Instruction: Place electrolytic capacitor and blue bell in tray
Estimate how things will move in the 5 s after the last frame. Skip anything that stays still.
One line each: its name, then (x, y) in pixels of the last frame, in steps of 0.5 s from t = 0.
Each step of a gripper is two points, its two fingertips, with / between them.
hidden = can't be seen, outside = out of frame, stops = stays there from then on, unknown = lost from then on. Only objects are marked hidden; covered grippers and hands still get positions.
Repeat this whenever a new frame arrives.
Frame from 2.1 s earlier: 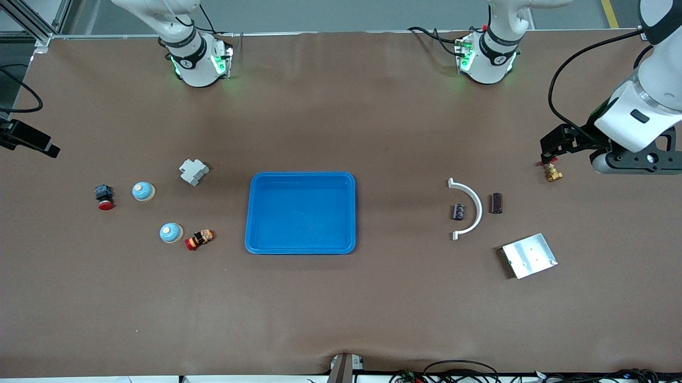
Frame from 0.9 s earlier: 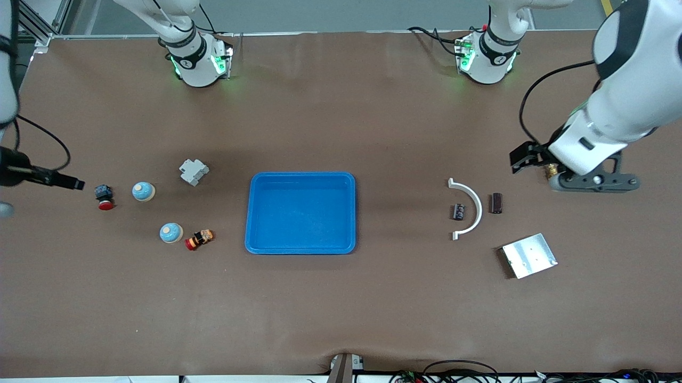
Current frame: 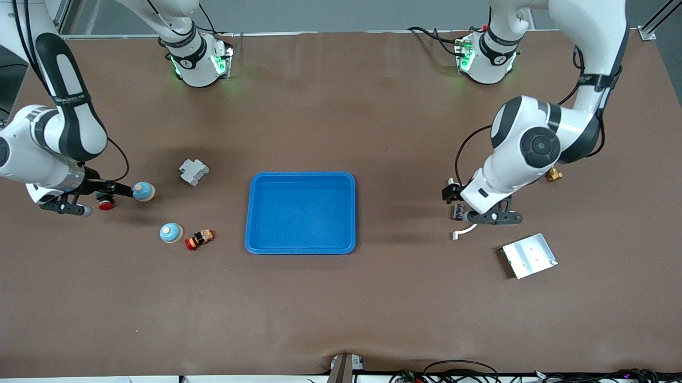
blue bell: (143, 191) (143, 191) (143, 191) (143, 191) (144, 191) (137, 194) (168, 200) (244, 203) (266, 197) stops
black capacitor with grey stripe: (458, 212) hidden hidden hidden (453, 213) (452, 219) (429, 222) (387, 219) (361, 220) (342, 216) (333, 219)
robot's left gripper: (449, 201)/(481, 202) (444, 216)/(473, 217) (441, 213)/(469, 215) (447, 213)/(465, 214) (451, 215)/(461, 214) (450, 225)/(458, 219) (425, 229)/(428, 219) (386, 223)/(387, 213) (361, 224)/(361, 213) (343, 220)/(343, 210) (335, 227)/(335, 217)
robot's right gripper: (104, 190)/(130, 194) (120, 191)/(145, 194) (125, 190)/(150, 193) (130, 189)/(154, 192) (134, 190)/(151, 192) (127, 192)/(145, 193) (159, 199)/(177, 201) (235, 199)/(254, 203) (256, 194)/(274, 198) (258, 192)/(276, 196) (246, 196)/(271, 204)

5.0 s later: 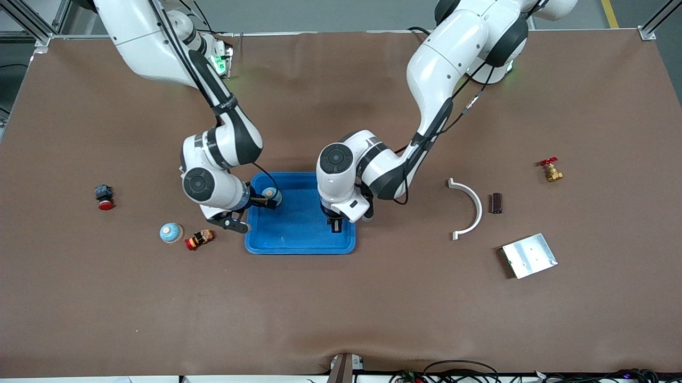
blue bell: (170, 232) (170, 232) (170, 232) (170, 232) (166, 234) (166, 234) (168, 234) (179, 234) (221, 230) (259, 226) (264, 228)
robot's left gripper: (335, 227)/(335, 217) (330, 226)/(330, 217) (331, 226)/(330, 216) (330, 228)/(331, 211) (338, 229)/(342, 201) (359, 228)/(376, 201) (388, 221)/(415, 205) (409, 210)/(442, 204) (449, 206)/(482, 206) (494, 203)/(527, 207) (486, 204)/(517, 207)
robot's right gripper: (246, 196)/(272, 203) (207, 206)/(232, 215) (140, 219)/(170, 218) (148, 230)/(176, 224) (145, 232)/(172, 226) (152, 233)/(179, 226) (157, 233)/(179, 228) (160, 230)/(178, 226) (214, 226)/(234, 225) (259, 220)/(278, 222) (254, 225)/(273, 227)

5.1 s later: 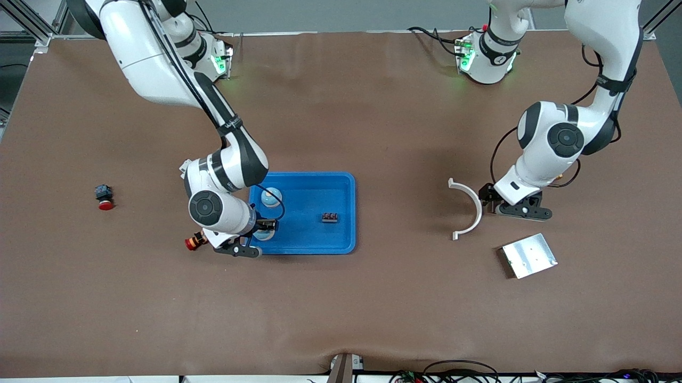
dark brown capacitor: (496, 203) (496, 203) (496, 203) (496, 203) (496, 203) (496, 203) (496, 203) (490, 203) (481, 203) (460, 201) (423, 196)
robot's left gripper: (485, 204)/(516, 208) (487, 206)/(516, 209) (487, 208)/(515, 210) (487, 207)/(515, 209) (486, 203)/(513, 205) (487, 204)/(513, 205) (496, 207)/(506, 207) (502, 206)/(512, 205) (490, 209)/(500, 204) (456, 206)/(463, 197) (420, 195)/(423, 185)
robot's right gripper: (254, 224)/(273, 227) (256, 223)/(275, 226) (243, 227)/(270, 231) (161, 215)/(190, 226) (77, 195)/(110, 201) (24, 163)/(62, 168) (27, 164)/(67, 168) (21, 157)/(62, 162) (10, 160)/(53, 162) (11, 155)/(58, 156) (9, 151)/(56, 152)

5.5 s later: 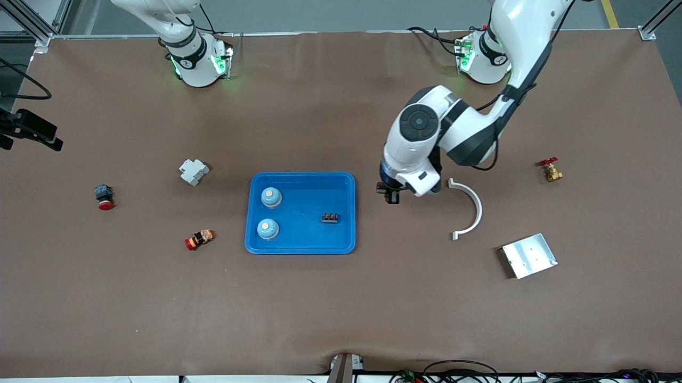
dark brown capacitor: (388, 190) (357, 186) (340, 191) (335, 193) stops
robot's left gripper: (387, 196)/(387, 185) (356, 191)/(356, 181) (341, 197)/(341, 187) (334, 199)/(334, 190) (332, 199)/(331, 189) (332, 199)/(332, 190) (330, 204)/(331, 185) (329, 209)/(330, 183) (336, 219)/(340, 192) (345, 221)/(356, 194) (360, 217)/(376, 191)

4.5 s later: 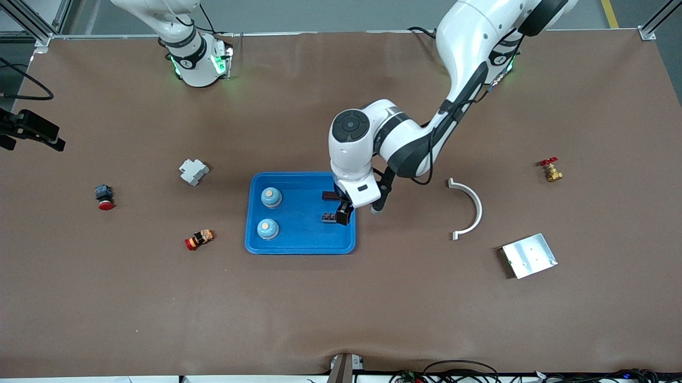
robot's left gripper: (345, 221)/(356, 194) (359, 217)/(375, 191) (376, 212)/(397, 188) (388, 201)/(421, 191) (420, 201)/(457, 197) (458, 217)/(496, 217) (481, 220)/(520, 221) (505, 220)/(546, 219) (522, 206)/(564, 203) (552, 185)/(596, 185) (554, 166)/(598, 166)

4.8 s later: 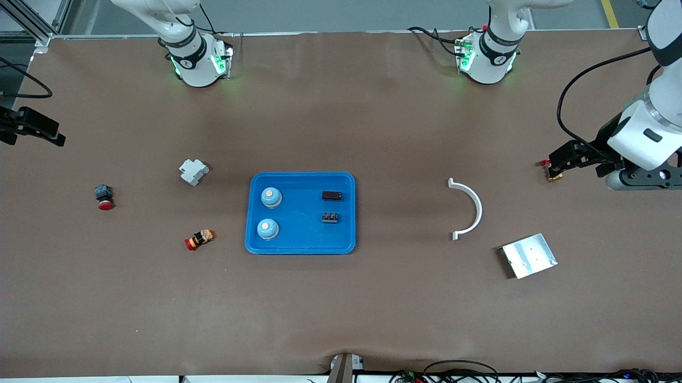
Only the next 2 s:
robot's left gripper: (552, 174)/(596, 173) (554, 157)/(598, 158) (545, 157)/(589, 159) (540, 160)/(584, 163) (538, 160)/(581, 163)

